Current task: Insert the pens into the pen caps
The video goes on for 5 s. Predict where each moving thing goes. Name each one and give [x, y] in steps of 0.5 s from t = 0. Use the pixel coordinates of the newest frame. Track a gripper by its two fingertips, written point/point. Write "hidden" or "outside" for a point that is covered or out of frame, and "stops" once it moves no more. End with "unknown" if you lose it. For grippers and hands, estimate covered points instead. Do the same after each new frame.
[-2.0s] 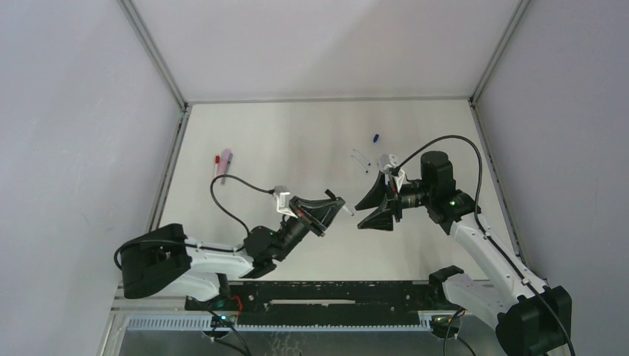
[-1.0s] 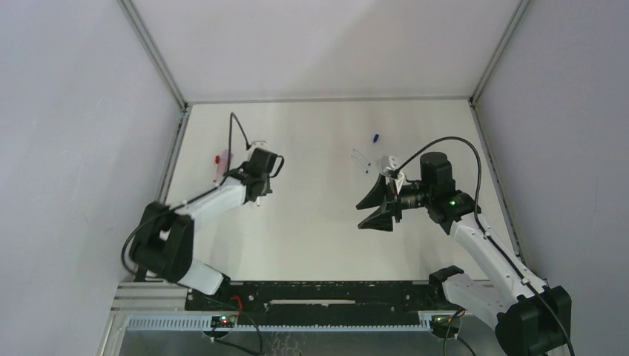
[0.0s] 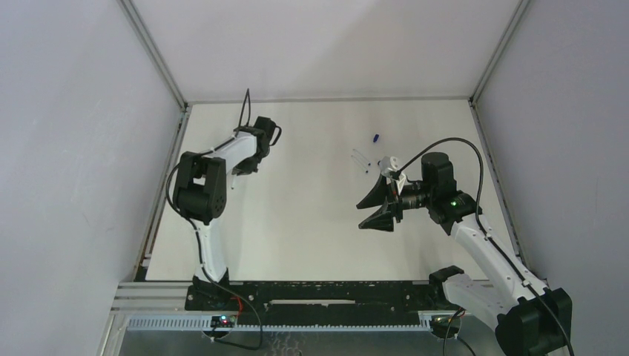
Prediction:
robot's left gripper: [234, 173]/[236, 174] [233, 171]/[237, 172] [237, 166]/[242, 167] [254, 140]/[265, 141] [236, 165]/[261, 175] [230, 167]/[257, 174] [230, 167]/[257, 174] [230, 167]/[257, 174] [230, 167]/[257, 174] [230, 167]/[257, 174] [236, 168]/[261, 175]
robot's right gripper: [359, 225]/[357, 207] [361, 225]/[358, 207] [361, 225]/[359, 206] [367, 216]/[367, 198] [369, 192]/[375, 175] [356, 163]/[363, 156] [359, 160]/[363, 157] [361, 167]/[365, 164] [362, 169]/[364, 167] [362, 169]/[362, 169] [364, 172]/[364, 172]

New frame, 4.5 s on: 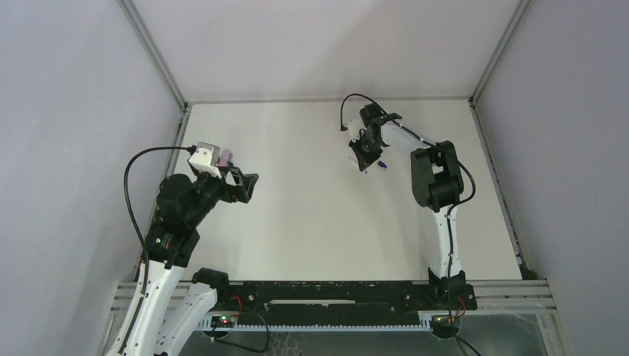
white pen with blue tip: [357, 164] [356, 172] [353, 180] [349, 188] [348, 189] [347, 189] [335, 198] [322, 209] [310, 219] stops
robot's left gripper: [230, 167]/[257, 174] [235, 168]/[261, 175] [292, 186]/[302, 198] [332, 187]/[338, 192] [345, 184]/[346, 186] [346, 185]/[346, 185] [327, 198]/[327, 198] [311, 211]/[311, 211] stops
robot's right gripper: [362, 169]/[362, 169] [364, 173]/[364, 172] [362, 179]/[362, 178] [354, 194]/[354, 194] [352, 196]/[352, 196] [352, 198]/[352, 195] [367, 188]/[372, 176] [382, 162]/[390, 151] [380, 165]/[387, 156] [380, 166]/[384, 160] [381, 165]/[381, 165]

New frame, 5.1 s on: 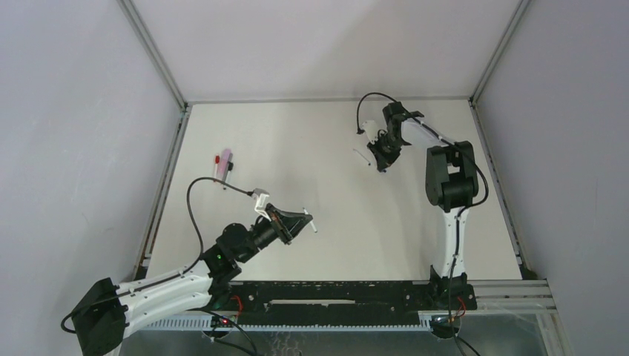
white pen with blue tip: [311, 219] [311, 219] [312, 220] [314, 221] [316, 212] [319, 202] [331, 198] [337, 198] [338, 199] [338, 200] [346, 196]
blue pen cap: [381, 169] [353, 201] [342, 212] stops
robot's left gripper: [310, 215]/[310, 215] [310, 214]/[310, 214] [310, 215]/[310, 215] [313, 216]/[313, 216] [315, 214]/[315, 214] [316, 197]/[316, 197] [333, 194]/[333, 194] [337, 194]/[337, 194] [337, 193]/[337, 193] [337, 193]/[337, 193] [319, 190]/[323, 193]
robot's right gripper: [381, 169]/[381, 168] [350, 204]/[351, 203] [340, 212]/[342, 210] [339, 214]/[343, 210] [353, 186]/[356, 179] [346, 223]/[345, 200] [336, 218]/[338, 202] [333, 212]/[333, 206] [333, 210]/[333, 207] [333, 209]/[333, 208] [343, 207]/[343, 207]

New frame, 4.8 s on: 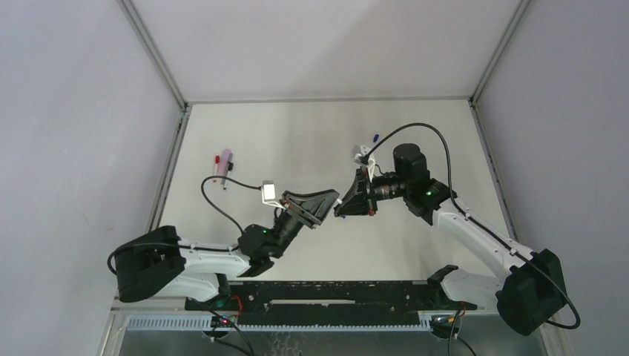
white pen with blue tip: [338, 201] [357, 189] [366, 183] [369, 179] [372, 177] [372, 176] [373, 175] [374, 174] [375, 176] [373, 185] [370, 193]
blue pen cap: [340, 213] [340, 213] [340, 213] [340, 213] [339, 214] [337, 214] [337, 215] [336, 215] [332, 211] [326, 200] [321, 189]
robot's left gripper: [332, 190]/[335, 192] [306, 195]/[317, 194] [322, 202]/[331, 195] [327, 210]/[336, 203] [333, 214]/[341, 208] [333, 215]/[340, 210] [333, 216]/[340, 211] [333, 216]/[339, 214] [331, 213]/[334, 213] [315, 218]/[318, 219] [318, 187]/[320, 188]
robot's right gripper: [335, 211]/[335, 210] [355, 196]/[356, 196] [363, 189]/[363, 189] [367, 186]/[367, 185] [369, 185]/[369, 184] [370, 184]/[370, 184] [370, 184]/[370, 183] [371, 183]/[371, 183] [372, 183]/[372, 183] [370, 187]/[370, 187] [365, 202]/[365, 202]

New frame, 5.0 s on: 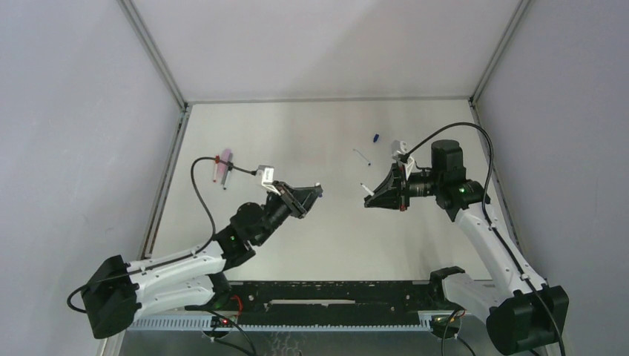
blue pen cap: [319, 190] [339, 179] [345, 176] [348, 175] [349, 175] [351, 174] [355, 174] [358, 175] [362, 177] [359, 180] [356, 182]
robot's left gripper: [318, 188]/[319, 188] [337, 176]/[338, 177] [342, 172]/[343, 173] [345, 172]/[346, 173] [346, 172]/[346, 173] [347, 172]/[348, 173] [351, 172]/[351, 173] [356, 174]/[357, 175] [361, 178]/[362, 178] [363, 179]/[365, 180] [355, 200]/[361, 206]

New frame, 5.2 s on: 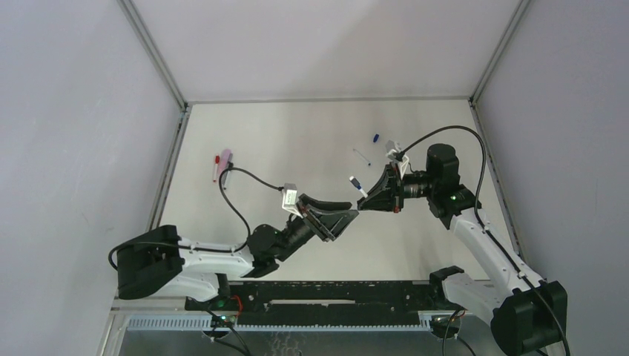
white pen with blue tip: [365, 195] [365, 197] [364, 196] [363, 196] [357, 197] [333, 207] [287, 206] [257, 200] [243, 189] [236, 183] [231, 180]
blue pen cap: [356, 183] [356, 186] [356, 186] [355, 186] [349, 186] [323, 194] [296, 194] hidden hidden hidden hidden
robot's left gripper: [350, 204]/[355, 211] [351, 199]/[355, 206] [360, 193]/[364, 197] [364, 192]/[364, 192] [358, 193]/[358, 193] [332, 199]/[332, 199] [281, 202]/[281, 202] [257, 191]/[257, 191] [241, 184]/[241, 184] [234, 175]/[238, 176] [235, 175]/[240, 176]

